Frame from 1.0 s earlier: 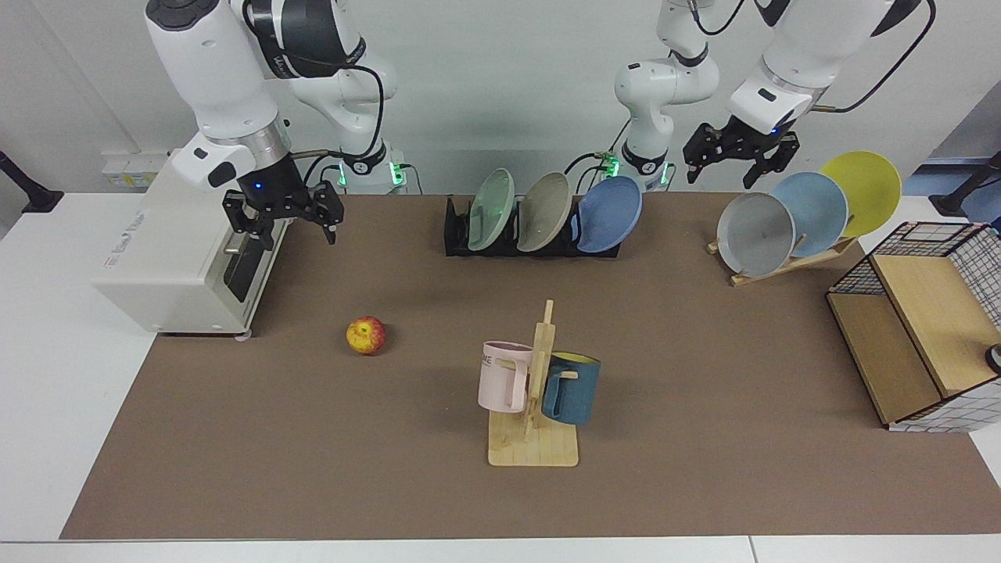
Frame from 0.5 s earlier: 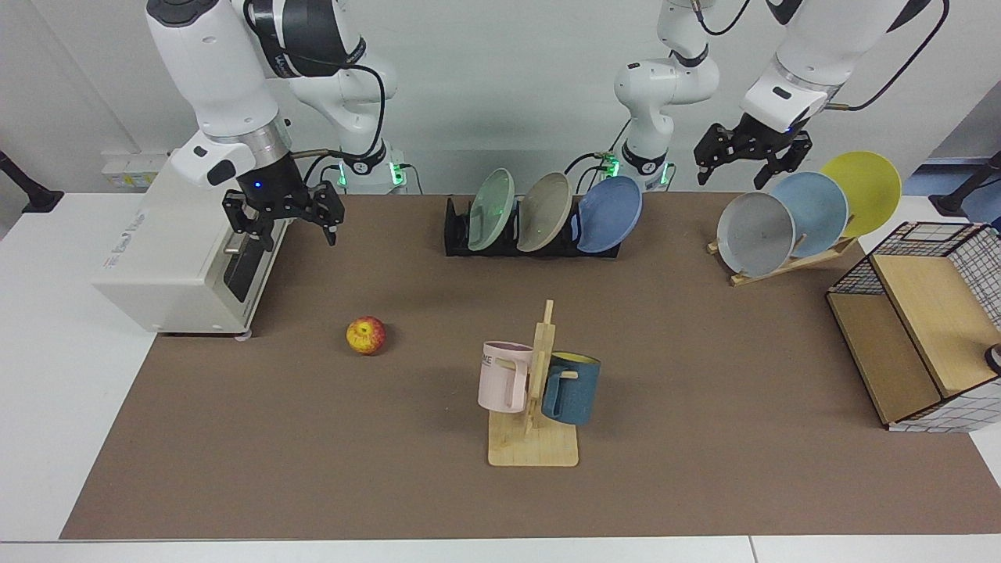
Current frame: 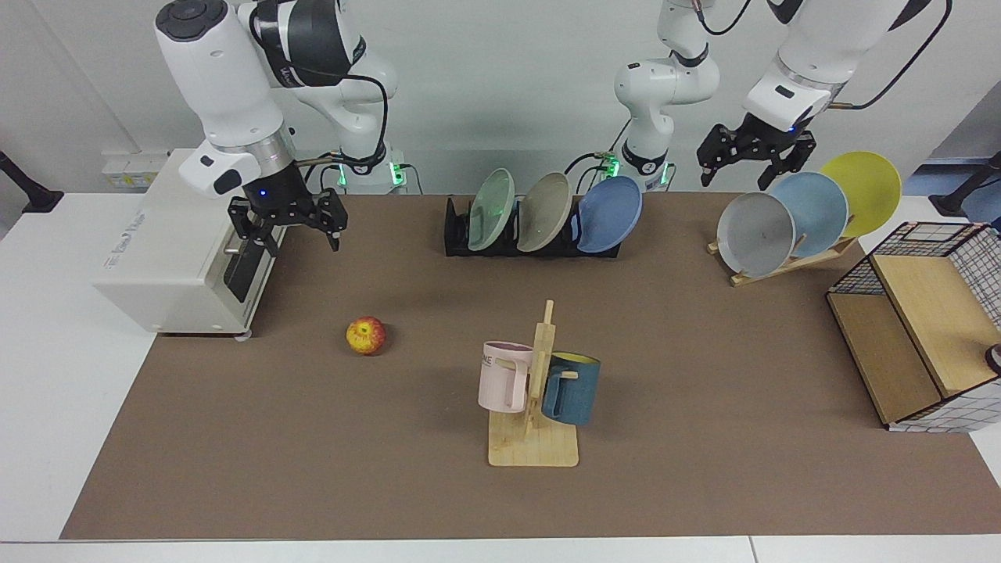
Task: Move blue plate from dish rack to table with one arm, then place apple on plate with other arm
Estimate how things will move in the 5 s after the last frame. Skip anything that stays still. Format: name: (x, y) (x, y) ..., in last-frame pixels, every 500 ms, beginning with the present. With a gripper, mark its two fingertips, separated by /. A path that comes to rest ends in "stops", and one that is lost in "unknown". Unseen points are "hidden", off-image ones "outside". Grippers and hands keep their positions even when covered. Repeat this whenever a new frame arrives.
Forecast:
blue plate: (607, 214) (607, 214) (607, 214) (607, 214) (607, 214) (606, 214) (607, 211) (631, 212) (624, 253) (588, 301) (560, 309)
red-yellow apple: (366, 335) (366, 335) (366, 335) (366, 335) (366, 335) (368, 335) (367, 334) (362, 327) (345, 292) (341, 273) (356, 274)
left gripper: (272, 257)/(336, 250) (274, 267)/(338, 263) (290, 296)/(350, 291) (309, 312)/(367, 307) (336, 332)/(386, 328) (348, 342)/(392, 341) (348, 342)/(389, 341) (341, 335)/(384, 333) (323, 302)/(371, 296) (320, 288)/(367, 273) (335, 293)/(379, 270)
right gripper: (704, 185)/(762, 189) (704, 185)/(762, 189) (677, 182)/(732, 186) (630, 193)/(677, 199) (616, 198)/(658, 206) (611, 200)/(644, 209) (626, 197)/(635, 203) (650, 194)/(659, 200) (650, 237)/(656, 246) (618, 288)/(621, 297) (587, 296)/(589, 306)

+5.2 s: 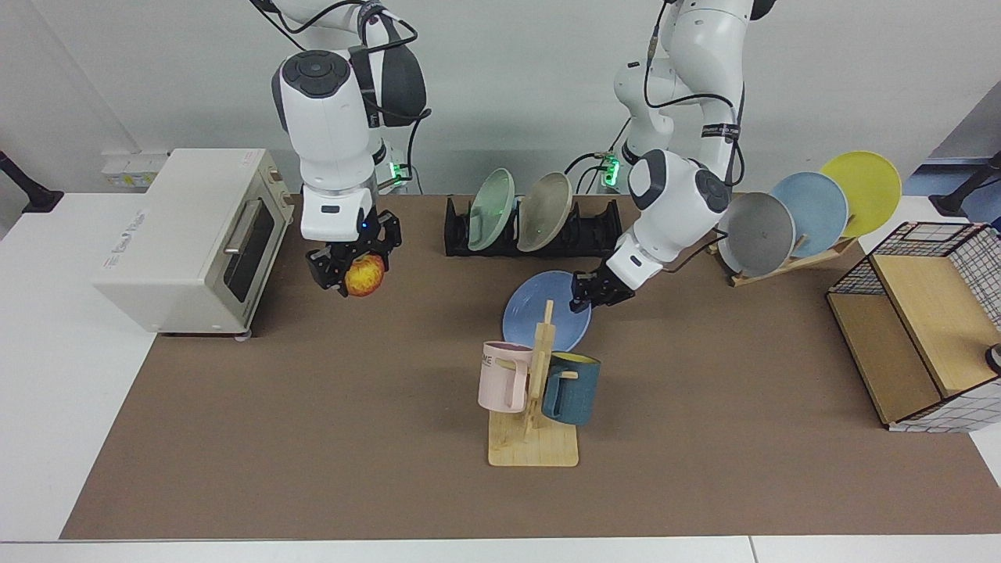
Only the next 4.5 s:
red-yellow apple: (363, 275) (389, 268) (442, 257) (506, 263) (520, 285) (528, 303) stops
left gripper: (343, 296)/(385, 269) (366, 282)/(416, 272) (420, 269)/(468, 263) (484, 272)/(528, 271) (500, 292)/(541, 292) (509, 309)/(548, 311) (488, 308)/(539, 311) (431, 312)/(487, 312) (329, 307)/(393, 303) (270, 285)/(339, 280)
right gripper: (572, 300)/(574, 310) (597, 286)/(639, 293) (653, 246)/(707, 253) (682, 228)/(739, 236) (689, 220)/(746, 228) (693, 213)/(752, 220) (698, 213)/(757, 219) stops

